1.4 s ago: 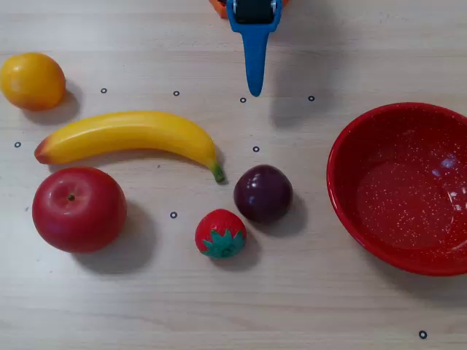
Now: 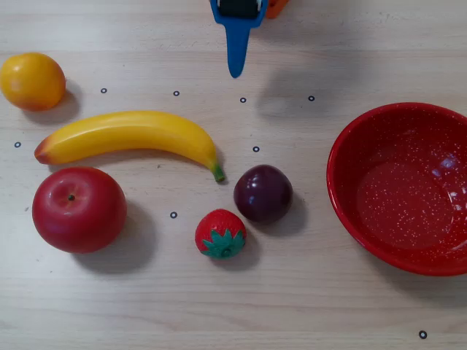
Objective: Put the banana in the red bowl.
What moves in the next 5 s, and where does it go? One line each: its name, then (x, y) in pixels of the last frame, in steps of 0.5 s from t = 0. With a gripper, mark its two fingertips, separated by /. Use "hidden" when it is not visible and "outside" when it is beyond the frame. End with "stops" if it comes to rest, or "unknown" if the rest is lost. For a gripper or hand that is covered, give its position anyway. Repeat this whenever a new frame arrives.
blue robot gripper: (235, 76)/(236, 73) (200, 85)/(201, 81) (166, 94)/(167, 89) (141, 111)/(144, 96) (131, 137)/(136, 102) (121, 164)/(129, 107) (116, 184)/(124, 112) (122, 193)/(128, 115) (132, 197)/(133, 117) (138, 194)/(132, 116) (144, 182)/(131, 114)

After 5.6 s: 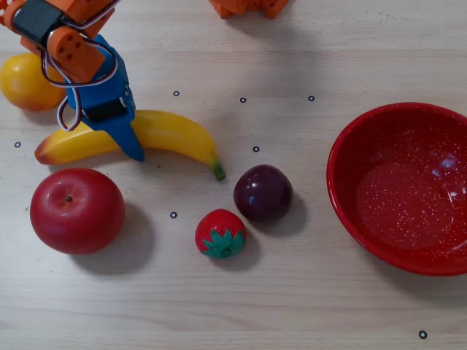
yellow banana: (131, 136) (136, 126) (142, 109) (147, 91) (242, 80) (393, 63) (425, 109) (427, 171) (425, 189) stops
blue robot gripper: (140, 160)/(128, 110) (140, 146)/(129, 110) (147, 133)/(142, 99) (154, 119)/(155, 87) (249, 110)/(244, 76) (388, 93)/(359, 61) (419, 108)/(387, 82) (422, 130)/(392, 112) (356, 100)/(340, 77) (273, 66)/(270, 43) (254, 90)/(254, 81)

